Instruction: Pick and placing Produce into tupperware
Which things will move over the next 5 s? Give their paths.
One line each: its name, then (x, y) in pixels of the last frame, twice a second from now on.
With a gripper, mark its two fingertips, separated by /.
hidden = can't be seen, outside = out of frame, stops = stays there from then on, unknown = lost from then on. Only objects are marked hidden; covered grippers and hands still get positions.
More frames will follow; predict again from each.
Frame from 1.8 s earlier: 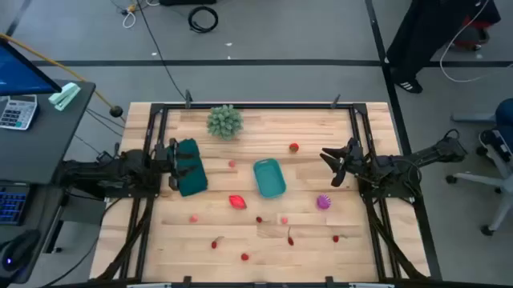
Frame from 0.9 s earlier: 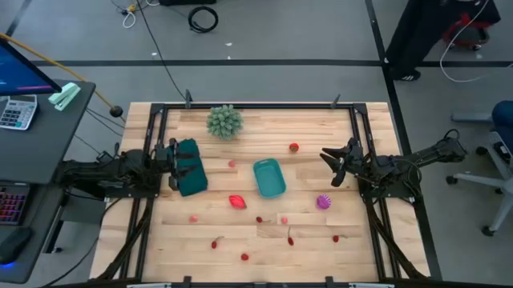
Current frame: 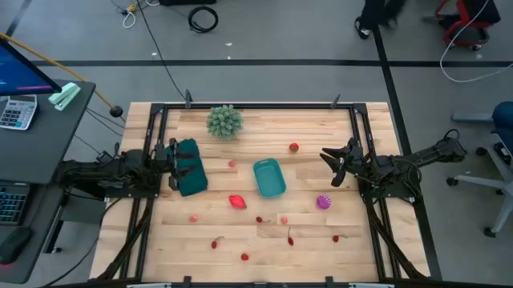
robot's left gripper: (198, 154)/(199, 164) (199, 155)/(199, 164) (201, 160)/(200, 168) (201, 166)/(200, 173) (201, 164)/(199, 170) (201, 163)/(200, 169) (201, 163)/(200, 171) (199, 154)/(200, 162) (194, 141)/(196, 148) stops
robot's right gripper: (320, 154)/(322, 149) (320, 154)/(322, 149) (320, 154)/(322, 149) (320, 154)/(322, 149) (320, 154)/(322, 149) (320, 154)/(322, 149) (320, 153)/(322, 148) (317, 157)/(319, 152) (306, 155)/(308, 148) (300, 156)/(301, 150) (297, 161)/(299, 155)

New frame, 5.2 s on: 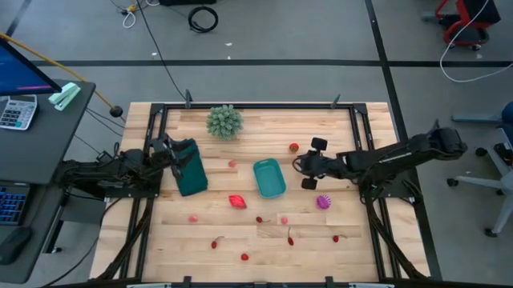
red strawberry: (294, 147) (294, 147) (294, 147) (294, 147) (294, 147) (295, 144) (287, 140) (271, 153) (270, 172) stops
robot's right gripper: (296, 162)/(298, 156) (296, 159)/(297, 151) (292, 159)/(293, 150) (292, 153)/(293, 145) (292, 152)/(293, 146) (293, 147)/(294, 146) (287, 141)/(287, 141) (271, 156)/(271, 156) (271, 170)/(271, 170) (273, 166)/(273, 166) (273, 167)/(274, 163)

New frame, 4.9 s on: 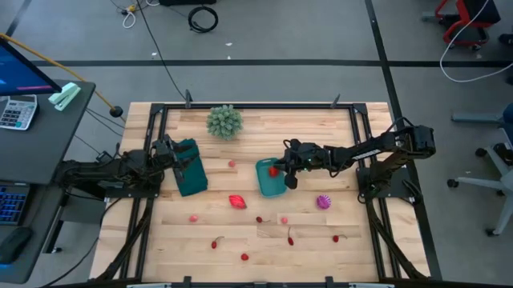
purple striped onion: (323, 202) (323, 202) (323, 202) (323, 201) (322, 199) hidden hidden hidden hidden hidden (348, 210)
robot's right gripper: (273, 166)/(274, 163) (273, 180)/(273, 173) (307, 208)/(308, 200) (321, 210)/(323, 201) (317, 201)/(318, 190) (320, 203)/(323, 192) (323, 206)/(326, 194) (329, 206)/(333, 193) (340, 205)/(345, 192) (345, 209)/(350, 196) (330, 217)/(334, 204)

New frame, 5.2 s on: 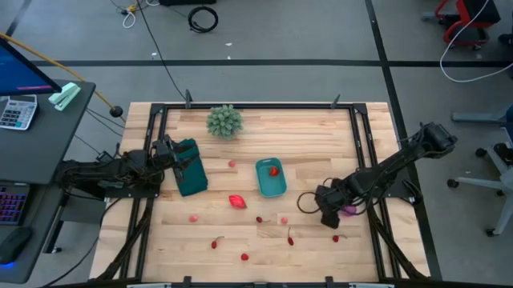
robot's right gripper: (323, 214)/(327, 201) (326, 203)/(333, 192) (345, 212)/(350, 199) (351, 216)/(352, 202) (349, 219)/(350, 206) (349, 217)/(351, 200) (349, 216)/(352, 198) (345, 212)/(349, 197) (334, 209)/(338, 196) (348, 215)/(352, 202) (359, 218)/(363, 205)

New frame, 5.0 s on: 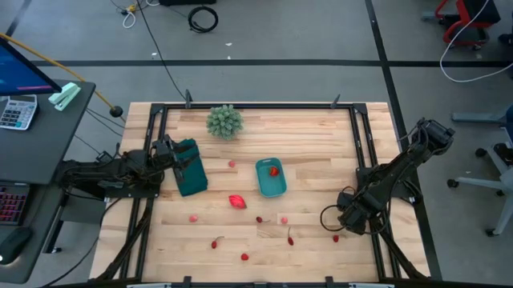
purple striped onion: hidden hidden hidden hidden (289, 169) (276, 168) hidden hidden hidden hidden (265, 174)
robot's right gripper: (359, 218)/(363, 205) (366, 225)/(371, 212) (359, 226)/(366, 214) (310, 204)/(317, 193) (279, 167)/(286, 157) (266, 176)/(271, 165) (258, 179)/(263, 166) (264, 176)/(270, 165) (264, 171)/(270, 160) (264, 172)/(270, 161) (258, 176)/(265, 163)

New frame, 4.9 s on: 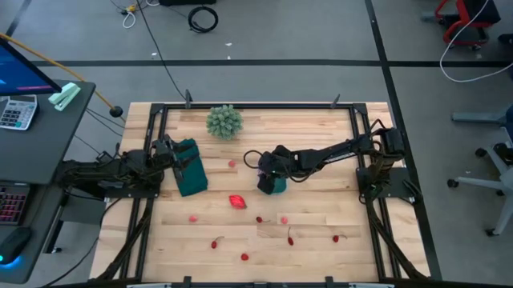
robot's left gripper: (195, 144)/(198, 152) (195, 144)/(198, 152) (195, 144)/(198, 152) (194, 142)/(197, 151) (196, 147)/(198, 153) (203, 146)/(205, 151) (221, 150)/(225, 156) (230, 157)/(234, 163) (230, 160)/(234, 166) (239, 161)/(239, 162) (274, 166)/(274, 168)
robot's right gripper: (259, 175)/(265, 164) (256, 175)/(264, 162) (257, 193)/(261, 176) (285, 188)/(287, 168) (294, 187)/(295, 166) (294, 181)/(295, 160) stops

